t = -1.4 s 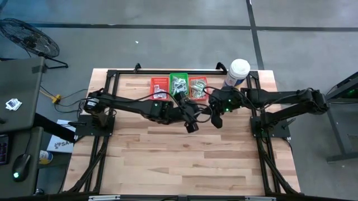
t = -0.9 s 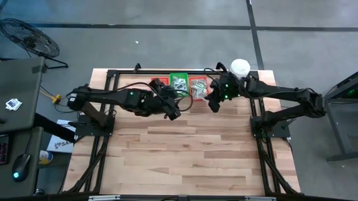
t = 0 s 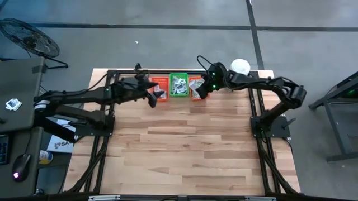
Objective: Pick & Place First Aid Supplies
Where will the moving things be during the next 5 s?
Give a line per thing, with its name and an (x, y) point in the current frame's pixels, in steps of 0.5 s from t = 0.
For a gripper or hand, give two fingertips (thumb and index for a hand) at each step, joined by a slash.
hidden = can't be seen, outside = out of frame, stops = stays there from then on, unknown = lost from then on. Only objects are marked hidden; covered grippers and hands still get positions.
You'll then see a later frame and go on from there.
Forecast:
robot's left gripper: (159, 83)/(165, 91) (157, 81)/(161, 87) (156, 77)/(159, 83) (154, 78)/(156, 85) (146, 79)/(149, 87) (145, 81)/(147, 88) (138, 85)/(140, 91) (137, 87)/(139, 93) (138, 86)/(139, 93) (140, 84)/(141, 92) (141, 85)/(142, 92)
robot's right gripper: (196, 90)/(196, 90) (197, 89)/(197, 89) (201, 90)/(201, 90) (200, 90)/(202, 90) (200, 87)/(203, 86) (199, 88)/(201, 85) (191, 90)/(194, 86) (188, 90)/(190, 87) stops

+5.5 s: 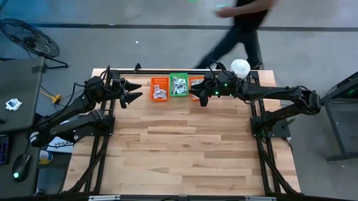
green plastic basket: (195, 1) (124, 11) (79, 43) (65, 69) (41, 77) (12, 88) (12, 94) stops
small stack of white packets: (13, 104) (13, 104) (13, 104) hidden (37, 79) (13, 88) (14, 94) stops
hand on the left: outside (98, 7)/(93, 10) (42, 72)/(28, 79) (35, 89)/(30, 94) (26, 70)/(19, 80) (8, 74)/(4, 80) (48, 42)/(44, 49) outside outside outside outside
hand on the right: (220, 8)/(215, 12) (129, 15)/(130, 23) (80, 39)/(86, 50) (65, 61)/(75, 70) (43, 69)/(54, 78) (32, 72)/(44, 82) (106, 27)/(111, 31) (127, 21)/(132, 25) (148, 16)/(153, 18) outside outside
robot's left gripper: (141, 85)/(142, 92) (141, 85)/(142, 92) (141, 85)/(142, 92) (141, 85)/(142, 92) (141, 85)/(142, 92) (141, 85)/(142, 92) (141, 85)/(142, 92) (143, 85)/(144, 93) (148, 89)/(148, 95) (148, 93)/(149, 98) (147, 98)/(148, 102)
robot's right gripper: (189, 91)/(190, 87) (189, 91)/(190, 87) (189, 91)/(190, 88) (189, 91)/(190, 87) (189, 91)/(190, 87) (189, 91)/(190, 87) (189, 91)/(190, 87) (189, 92)/(191, 88) (202, 95)/(204, 92) (216, 100)/(216, 98) (219, 107)/(219, 104)

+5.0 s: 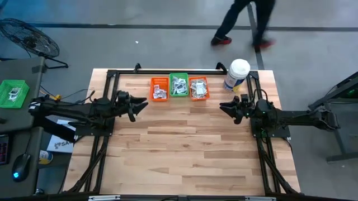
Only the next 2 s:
robot's left gripper: (147, 98)/(148, 102) (140, 97)/(141, 101) stops
robot's right gripper: (219, 107)/(219, 104) (225, 107)/(224, 105) (225, 106)/(225, 104) (224, 108)/(224, 104) (225, 104)/(225, 100)

